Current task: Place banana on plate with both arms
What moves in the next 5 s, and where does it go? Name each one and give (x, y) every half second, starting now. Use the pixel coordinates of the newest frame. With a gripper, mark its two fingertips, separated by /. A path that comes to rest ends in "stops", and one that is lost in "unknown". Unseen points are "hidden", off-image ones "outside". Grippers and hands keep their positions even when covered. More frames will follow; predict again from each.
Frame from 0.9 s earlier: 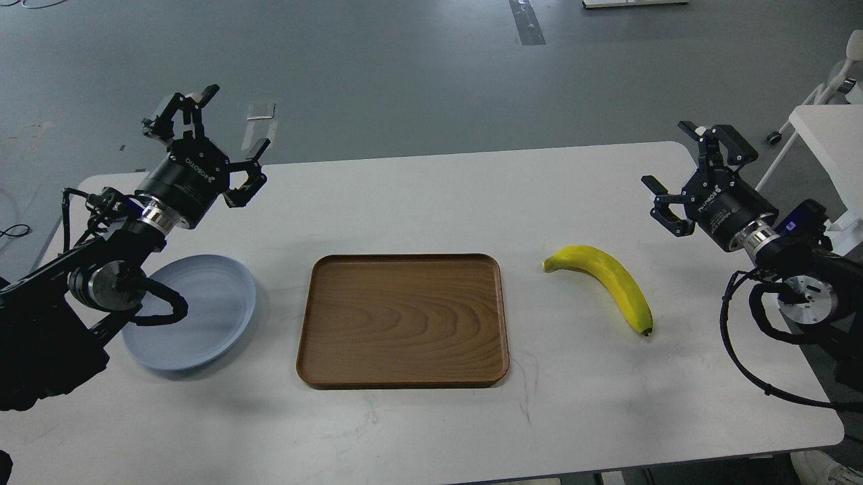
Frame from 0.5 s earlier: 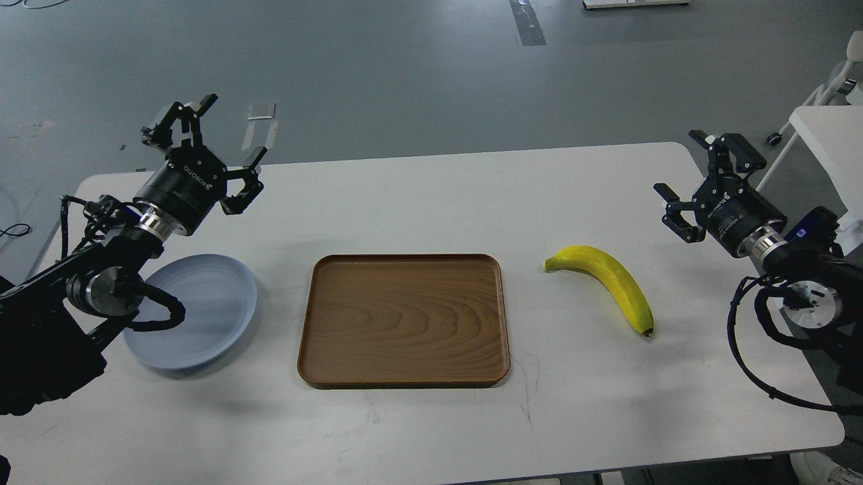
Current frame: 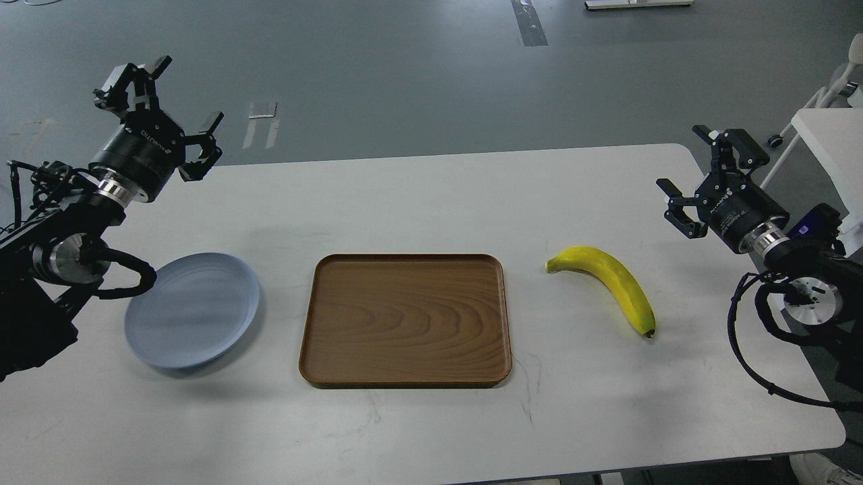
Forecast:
light blue plate: (191, 311) (191, 311) (191, 311) (191, 311) (191, 311) (217, 266) (358, 242) (415, 290) (423, 314) stops
robot's left gripper: (164, 50)/(209, 103) (259, 141)/(229, 147) (190, 277)/(146, 268) (155, 300)/(116, 300) (138, 306)/(138, 306) (148, 269)/(148, 269) (319, 195)/(319, 195) (379, 243)/(379, 243) (399, 275)/(376, 261) (415, 210)/(377, 206) (243, 32)/(273, 90)
robot's right gripper: (704, 129)/(669, 178) (707, 130)/(671, 179) (711, 127)/(675, 176) (711, 130)/(675, 179) (710, 131)/(674, 179) (710, 133)/(674, 181) (731, 130)/(694, 179) (771, 132)/(732, 181) (780, 133)/(741, 183) (780, 133)/(741, 183) (750, 147)/(722, 197)

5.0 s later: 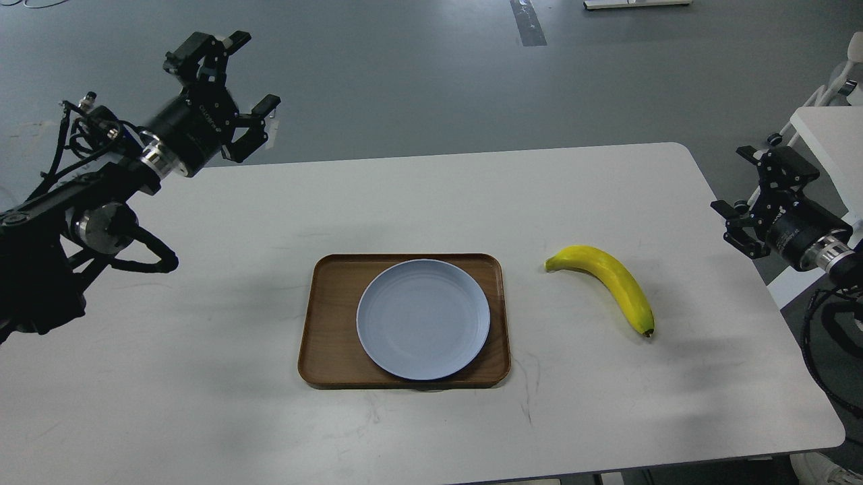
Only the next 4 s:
yellow banana: (608, 279) (608, 279) (608, 279) (610, 280) (571, 245) (486, 231) (461, 260) (437, 289) (423, 304)
robot's left gripper: (243, 32)/(273, 90) (194, 51)/(240, 103) (199, 50)/(245, 102) (198, 50)/(244, 102) (198, 48)/(244, 100) (197, 40)/(244, 93) (192, 40)/(240, 93) (190, 37)/(238, 90) (207, 45)/(253, 97)
robot's right gripper: (750, 147)/(722, 197) (650, 176)/(681, 197) (614, 273)/(655, 262) (620, 286)/(622, 286) (617, 249)/(617, 249) (490, 247)/(490, 247) (433, 294)/(447, 283) (424, 262)/(461, 246) (556, 37)/(548, 94)

